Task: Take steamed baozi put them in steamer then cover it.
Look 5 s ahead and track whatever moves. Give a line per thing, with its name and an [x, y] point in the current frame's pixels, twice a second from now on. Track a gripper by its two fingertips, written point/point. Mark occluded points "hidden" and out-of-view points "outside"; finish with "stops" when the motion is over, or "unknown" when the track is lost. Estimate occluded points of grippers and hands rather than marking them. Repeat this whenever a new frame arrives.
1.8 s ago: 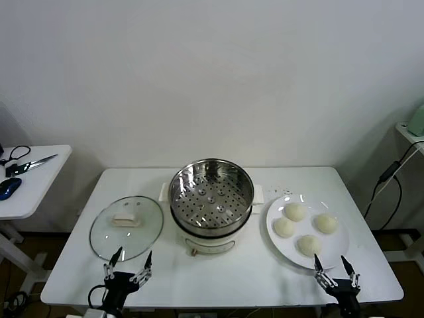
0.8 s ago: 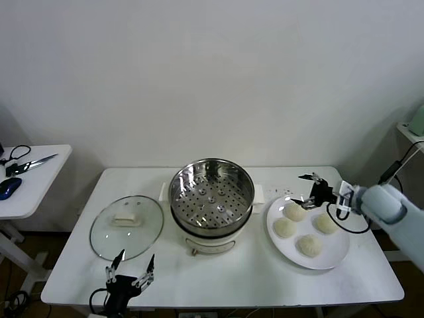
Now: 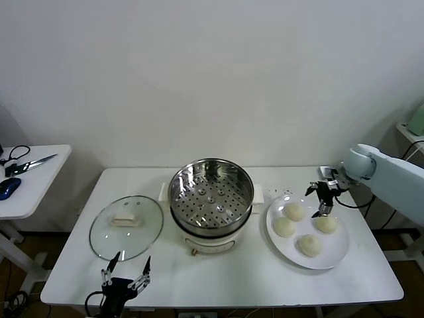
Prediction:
white baozi: [295, 211] [295, 211] [295, 211] [291, 196] [260, 158] [224, 168] [213, 181] stops
robot's right gripper: [305, 198]/[310, 220] [296, 202]/[300, 222] [293, 203]/[296, 219] [286, 182]/[292, 198] [240, 147]/[257, 160] [208, 174]/[228, 178] [205, 182]/[223, 184] [202, 182]/[225, 186] [223, 158]/[246, 168] [283, 175]/[297, 198] [293, 206]/[299, 229]

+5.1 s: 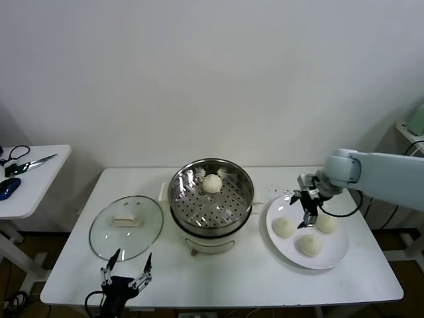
white baozi: [284, 227] [284, 227] [284, 224] [280, 197] [243, 165] [203, 185] [194, 193] [190, 197] stops
robot's right gripper: [292, 208]/[298, 231] [285, 215]/[288, 238] [284, 217]/[287, 234] [282, 172]/[286, 189] [227, 160]/[231, 180] [196, 183]/[199, 201] [189, 189]/[192, 206] [197, 177]/[202, 200] [277, 179]/[285, 203] [308, 216]/[314, 241] [312, 230]/[318, 255]

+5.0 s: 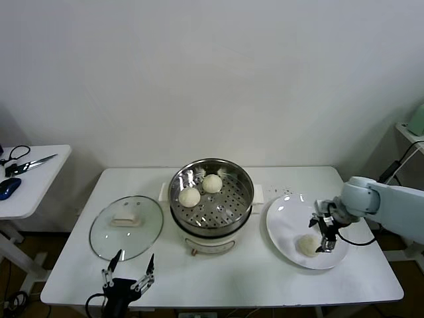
white baozi: [309, 245] [309, 244] [308, 243] [289, 232] [258, 222] [227, 212] [212, 214] [210, 217] stops
robot's right gripper: [312, 230]/[318, 255] [310, 233]/[315, 256] [308, 234]/[313, 253] [294, 181]/[306, 199] [233, 164]/[254, 176] [206, 200]/[227, 204] [201, 217]/[223, 219] [205, 203]/[231, 209] [283, 168]/[303, 187] [326, 197]/[338, 220] [329, 211]/[337, 234]

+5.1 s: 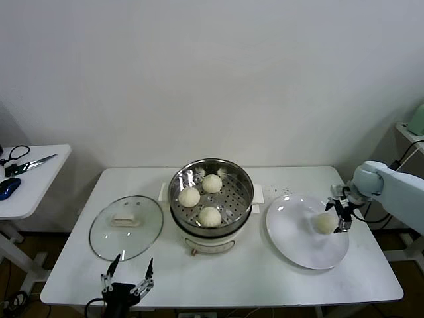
white baozi: [326, 223] [325, 222] [319, 208] [292, 188] [244, 184] [231, 193] [230, 197] stops
robot's left gripper: [121, 254]/[152, 257] [120, 254]/[152, 257] [120, 253]/[152, 256] [123, 248]/[154, 252] [118, 246]/[150, 250] [116, 247]/[148, 250] [115, 247]/[147, 250] [111, 241]/[143, 244] [105, 220]/[136, 229] [102, 208]/[123, 222] [112, 213]/[122, 227]
robot's right gripper: [327, 212]/[334, 235] [326, 214]/[331, 235] [324, 206]/[329, 224] [282, 161]/[287, 181] [238, 173]/[243, 193] [231, 186]/[236, 205] [227, 184]/[232, 206] [227, 147]/[223, 170] [269, 132]/[252, 150] [316, 165]/[293, 174] [336, 214]/[310, 217]

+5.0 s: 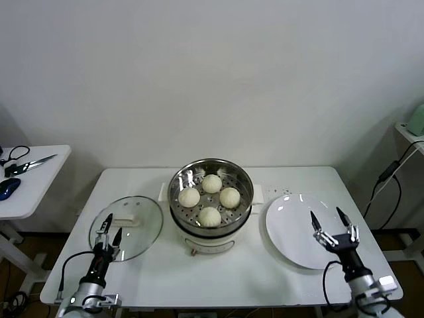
glass lid with white handle: [127, 228] [127, 228] [127, 228] [126, 228] [118, 223] [109, 199] [140, 175] [191, 176] [217, 184] [216, 189] [211, 192]
robot's left gripper: [112, 213]/[122, 227] [115, 211]/[120, 224] [115, 204]/[119, 218] [116, 208]/[118, 214] [112, 207]/[113, 209] [91, 178]/[92, 180] [125, 152]/[126, 154] [179, 153]/[180, 155] [209, 163]/[210, 164] [207, 167]/[207, 168] [202, 169]/[202, 171]
robot's right gripper: [336, 214]/[310, 217] [334, 246]/[307, 247] [332, 256]/[305, 256] [330, 259]/[303, 259] [332, 257]/[305, 257] [330, 256]/[302, 256] [322, 259]/[295, 261] [322, 262]/[295, 263] [328, 258]/[301, 260] [329, 257]/[303, 259] [331, 257]/[305, 258]

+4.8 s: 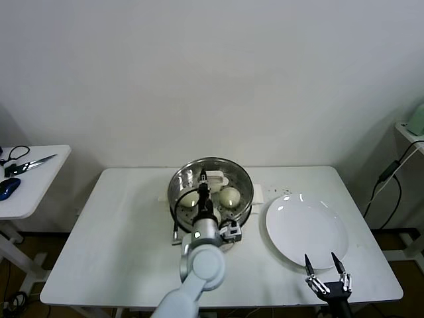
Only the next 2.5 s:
robot's left gripper: [203, 169]/[203, 171] [204, 170]/[204, 172] [203, 172]/[203, 173] [200, 173]/[203, 184] [179, 174]/[199, 192] [119, 202]/[150, 208]

